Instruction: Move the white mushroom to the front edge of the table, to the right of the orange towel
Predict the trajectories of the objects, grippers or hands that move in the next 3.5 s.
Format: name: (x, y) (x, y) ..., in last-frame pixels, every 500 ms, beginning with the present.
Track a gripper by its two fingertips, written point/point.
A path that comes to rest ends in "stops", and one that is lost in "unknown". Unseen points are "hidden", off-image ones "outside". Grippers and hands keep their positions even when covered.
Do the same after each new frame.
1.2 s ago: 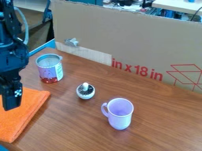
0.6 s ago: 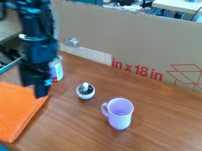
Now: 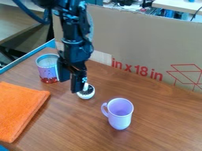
white toy mushroom: (86, 91) (86, 91) (86, 91) (86, 91) (73, 97) (45, 117) (41, 141) (43, 145)
black robot gripper: (77, 91)/(65, 80) (85, 92)/(73, 81) (88, 94)/(78, 85) (89, 95)/(80, 87) (75, 101)/(66, 93) (47, 121)/(37, 111) (44, 146)/(34, 134) (48, 150)/(38, 139)

